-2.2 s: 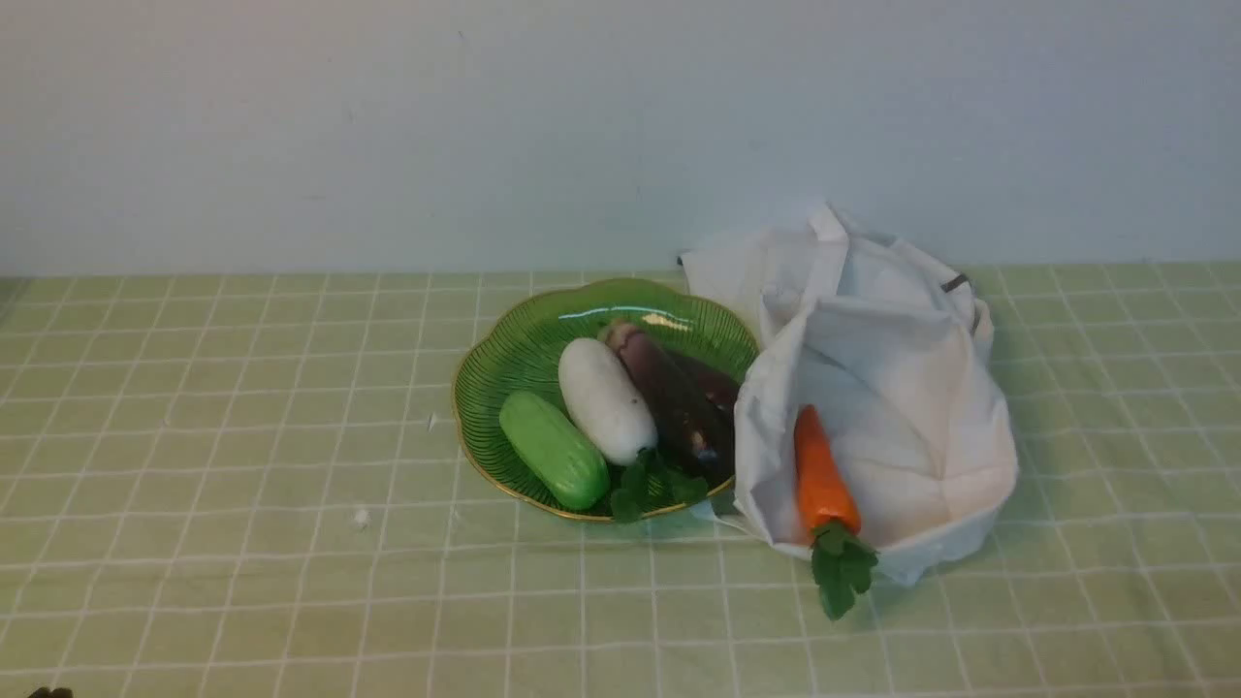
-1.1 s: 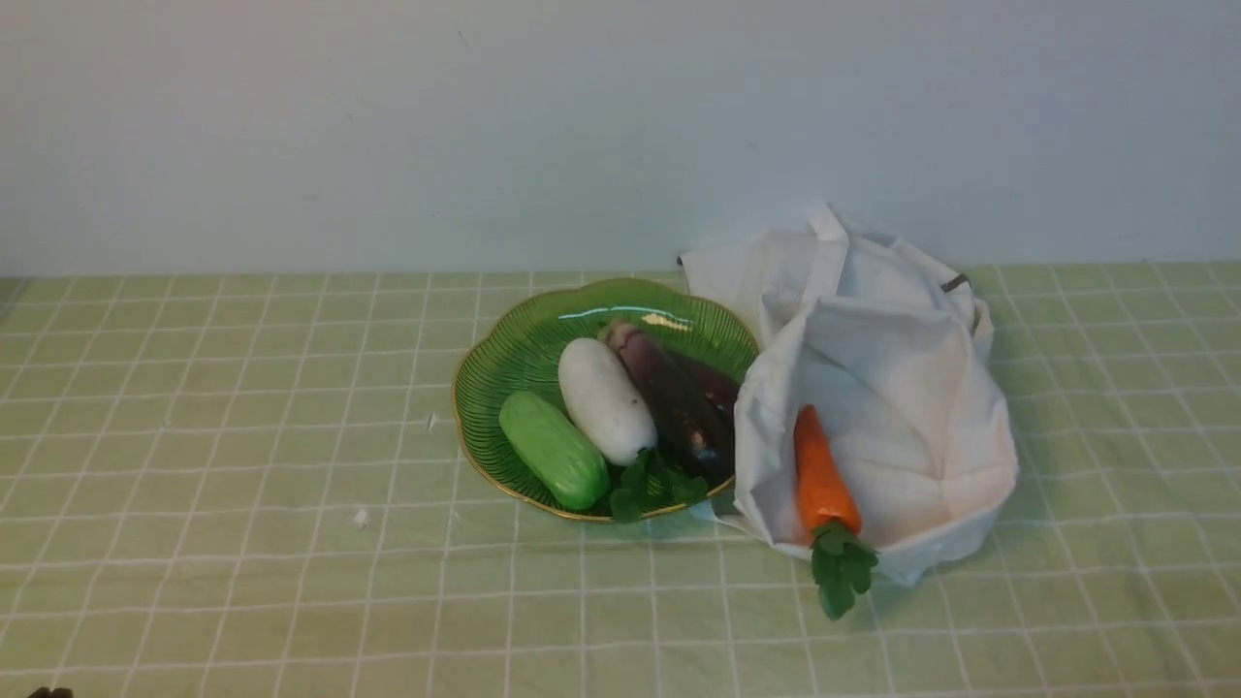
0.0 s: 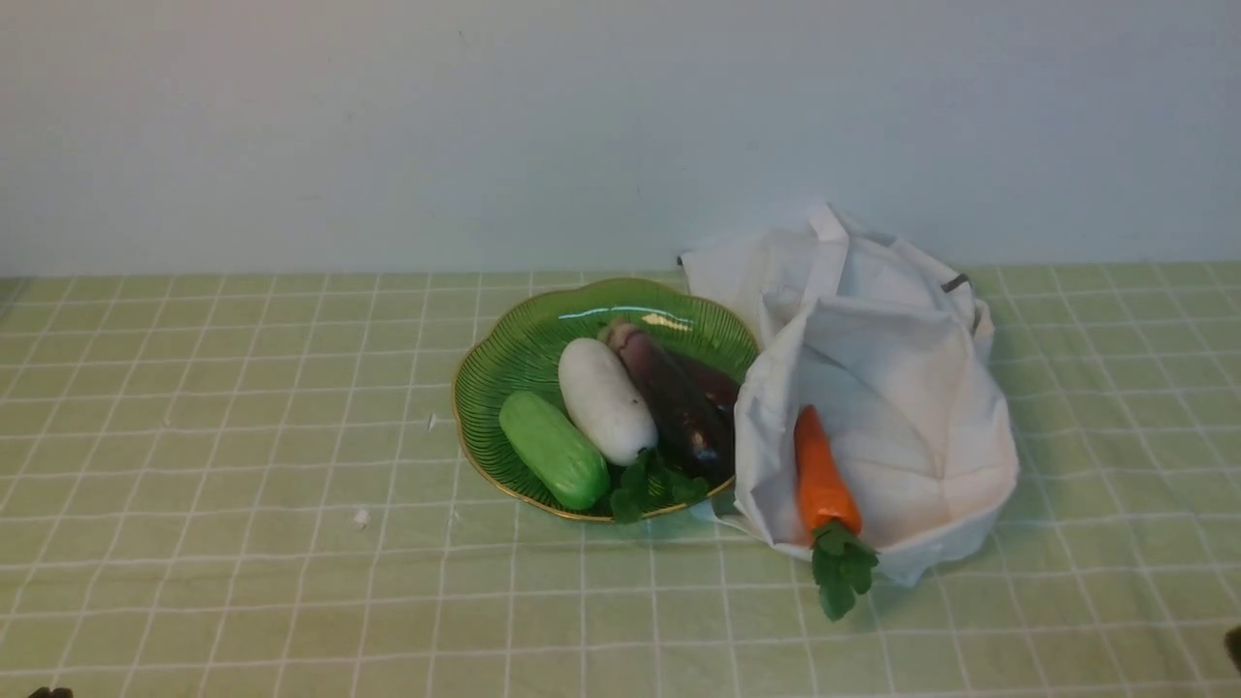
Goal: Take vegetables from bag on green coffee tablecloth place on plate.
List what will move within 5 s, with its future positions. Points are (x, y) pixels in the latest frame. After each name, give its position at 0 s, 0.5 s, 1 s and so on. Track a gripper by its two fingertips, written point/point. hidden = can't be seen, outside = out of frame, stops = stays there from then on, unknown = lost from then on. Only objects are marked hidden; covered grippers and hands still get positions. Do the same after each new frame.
orange carrot with green leaves: (828, 510) (828, 510) (828, 510) (828, 510) (828, 508) (878, 522) (750, 364) (677, 354) (628, 392) stops
robot's right gripper: outside outside (1012, 562)/(1012, 562) (878, 498)/(891, 496) (817, 469)/(879, 468) (827, 507)/(868, 505) (732, 316)/(774, 304) (601, 339)/(646, 319) (601, 344)/(664, 307) outside outside

